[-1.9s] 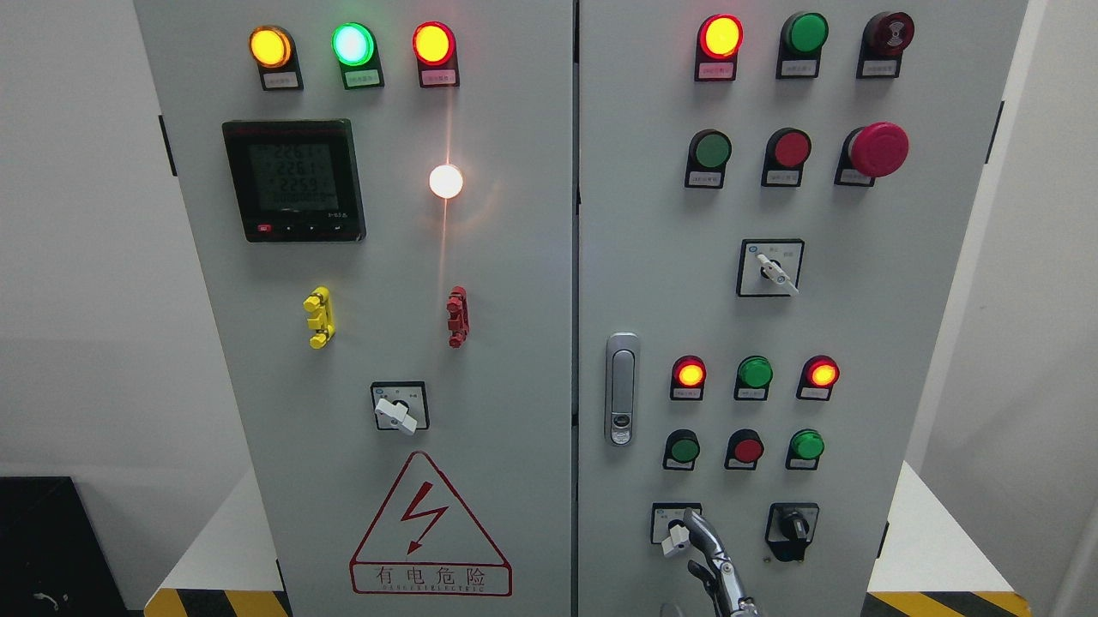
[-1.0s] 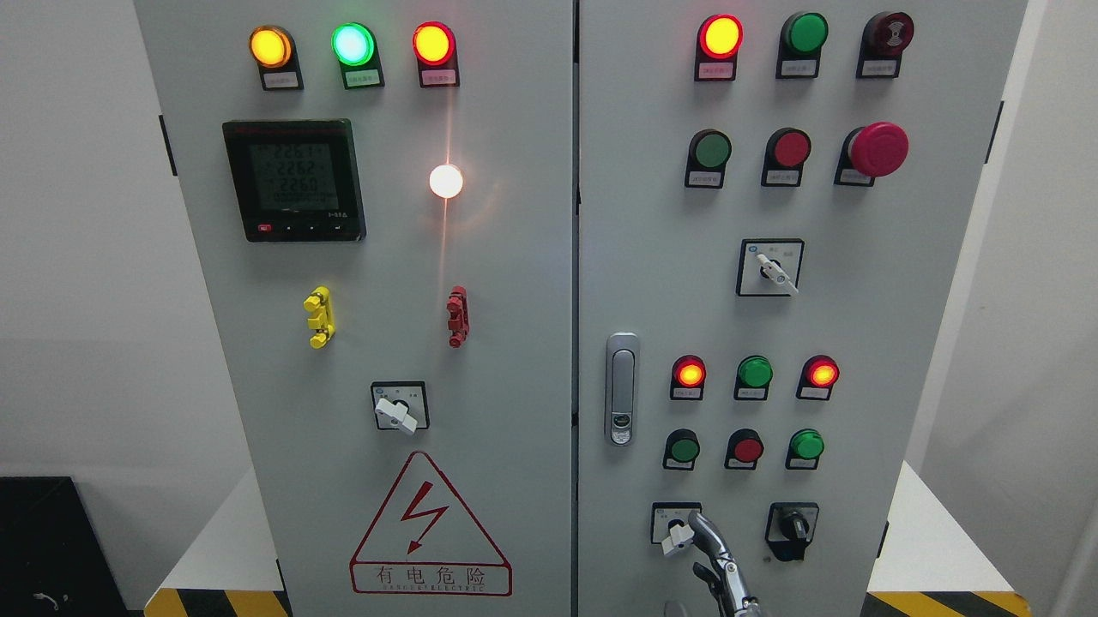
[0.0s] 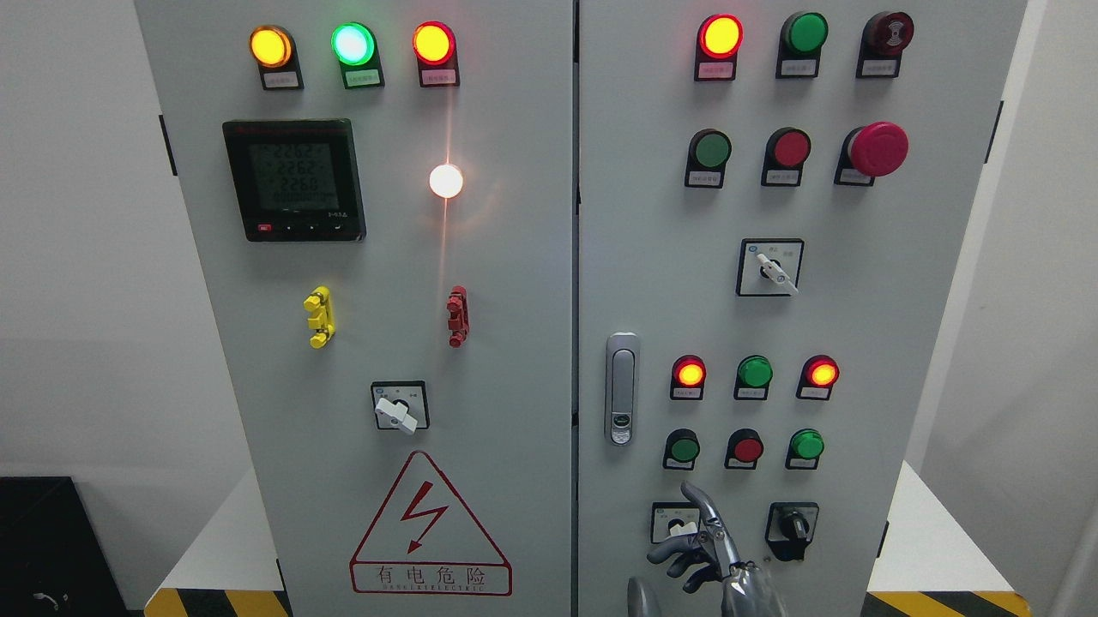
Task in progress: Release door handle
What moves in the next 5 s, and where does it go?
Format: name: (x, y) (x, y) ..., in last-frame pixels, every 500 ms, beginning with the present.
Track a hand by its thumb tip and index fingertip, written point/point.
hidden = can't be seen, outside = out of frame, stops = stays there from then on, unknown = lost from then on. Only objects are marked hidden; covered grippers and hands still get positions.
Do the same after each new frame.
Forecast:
robot hand: (635, 579)/(684, 485) (626, 562)/(673, 468) (617, 545)/(661, 451) (607, 528)/(649, 434) (603, 523)/(637, 427) (600, 517)/(625, 421) (597, 515)/(621, 419) stops

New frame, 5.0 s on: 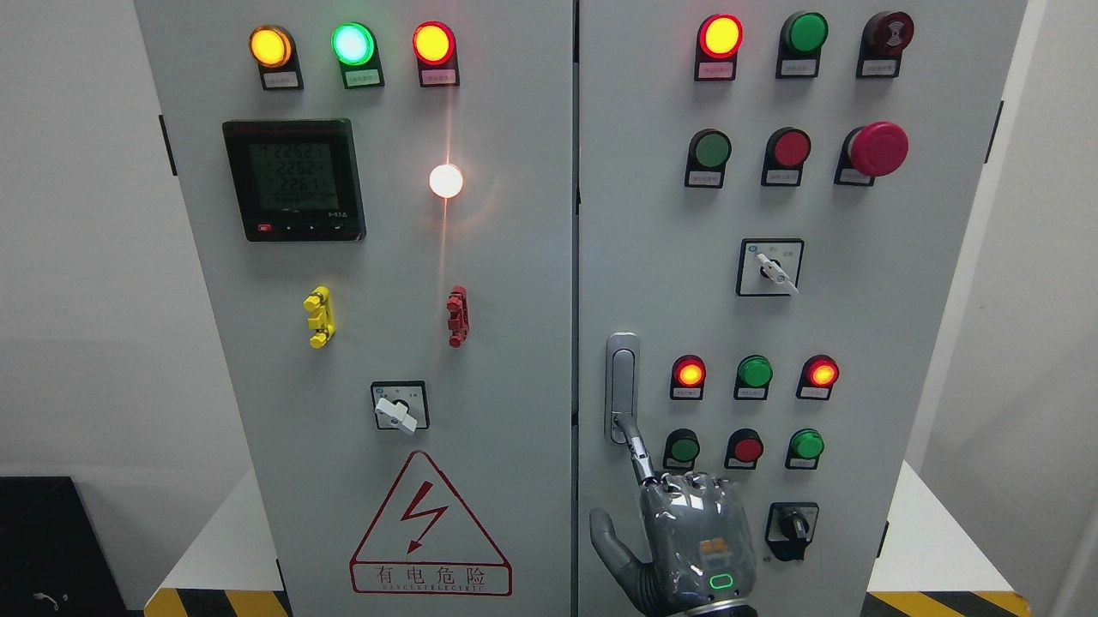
robot's right hand: (628, 519) (629, 521) (632, 521) (631, 522) (630, 523) (629, 524) (626, 527) (625, 530) (627, 535) stops

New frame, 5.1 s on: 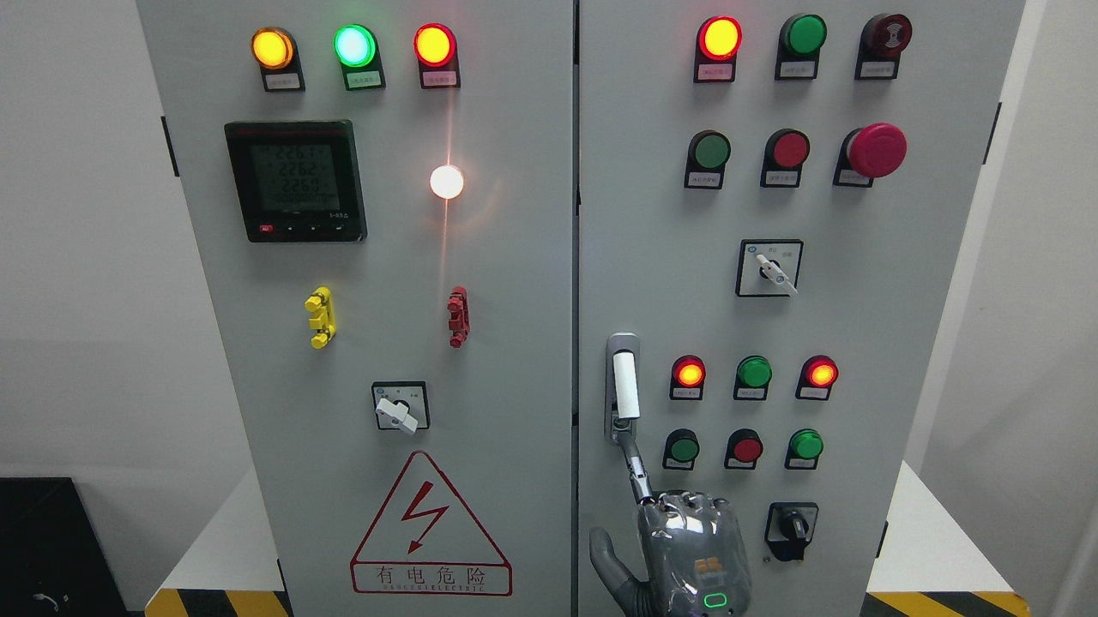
robot hand: (597, 530)/(623, 430) (595, 530)/(621, 428) (595, 530)/(620, 428) (594, 528)/(619, 428) (594, 524)/(620, 426) (595, 520)/(621, 425) (597, 520)/(622, 436) (600, 526)/(626, 470) (597, 535)/(633, 515) (590, 523)/(650, 531) (593, 494)/(657, 516)

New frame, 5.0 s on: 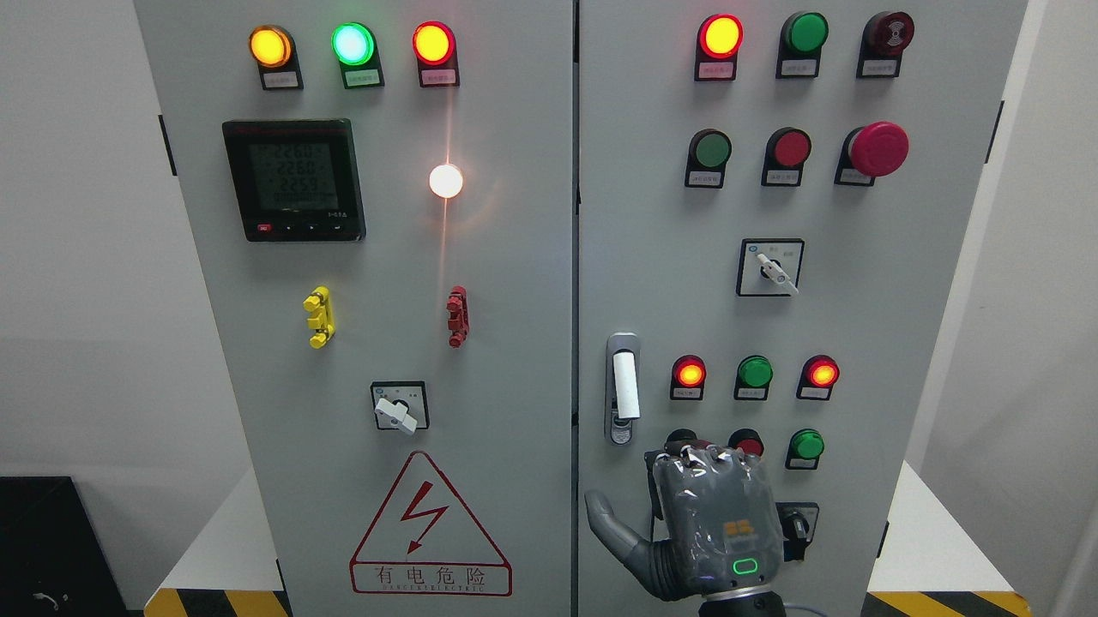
robot hand: (594, 494)/(657, 516) (601, 472)/(664, 496) (609, 453)/(670, 482) (610, 445)/(670, 476) (605, 438)/(666, 469) (604, 427)/(663, 460) (606, 420)/(661, 453) (607, 413)/(661, 449) stops

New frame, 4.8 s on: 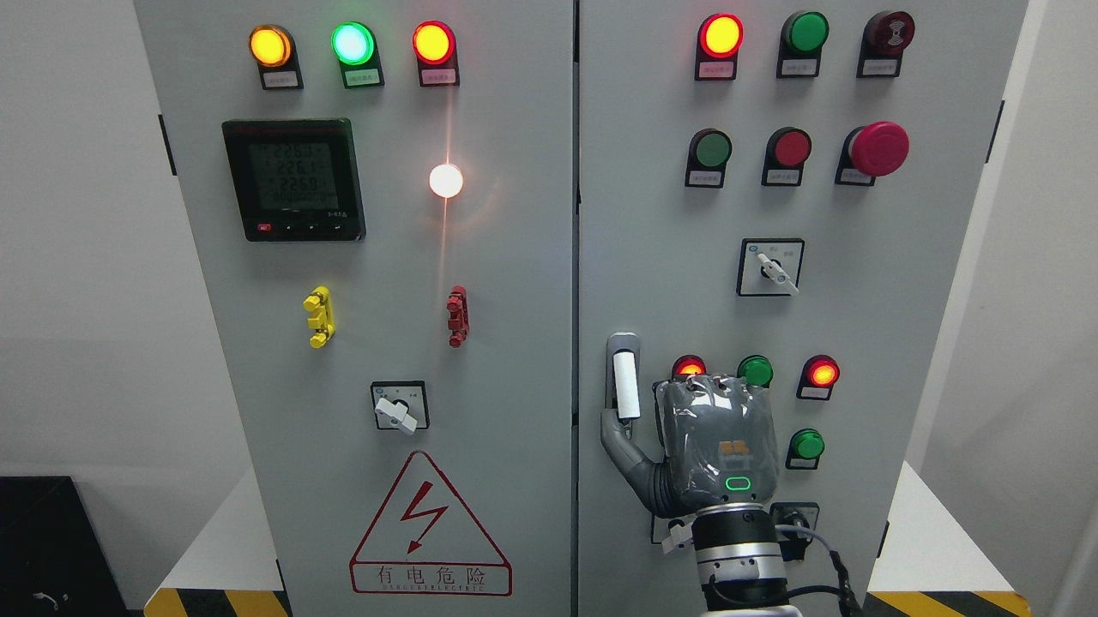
robot hand: (609, 410)/(662, 446) (611, 408)/(662, 446) (612, 407)/(664, 446) (613, 407)/(665, 446) (615, 406)/(667, 446) (618, 406)/(672, 446) (621, 406)/(676, 446) (621, 406)/(676, 446) (622, 406)/(677, 445) (627, 405)/(681, 443) (632, 405)/(684, 442)

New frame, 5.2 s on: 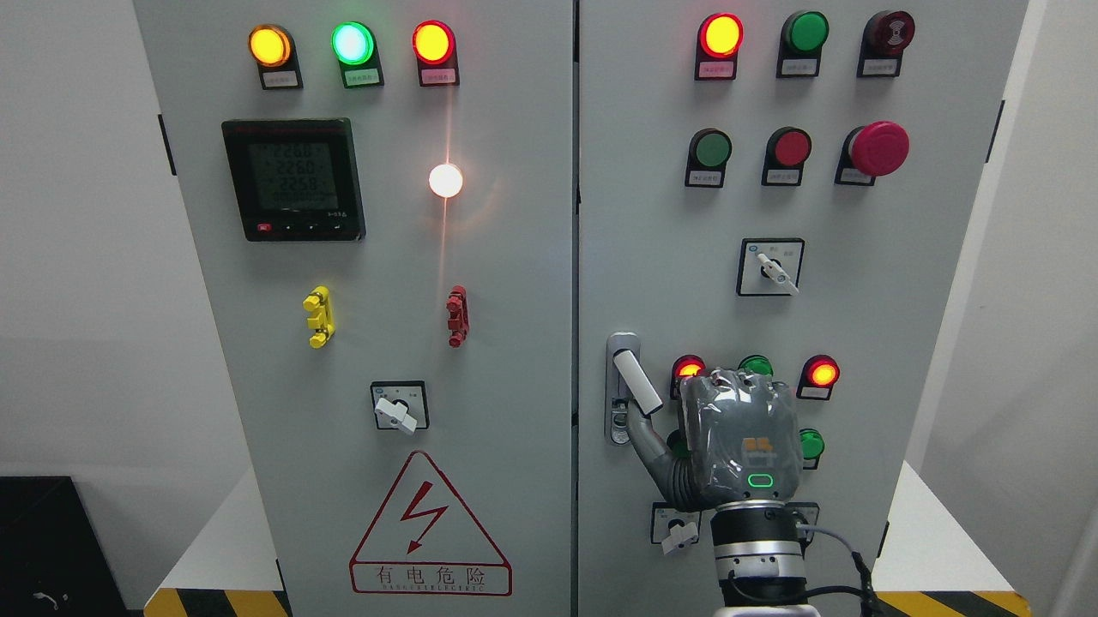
robot hand: (633, 405)/(684, 442) (635, 403)/(686, 440) (638, 399)/(688, 439) (642, 396)/(691, 437) (643, 394)/(693, 435) (646, 392)/(695, 435) (647, 391)/(695, 434) (649, 390)/(698, 433) (652, 388)/(701, 431) (655, 386)/(705, 428) (659, 384)/(708, 425)

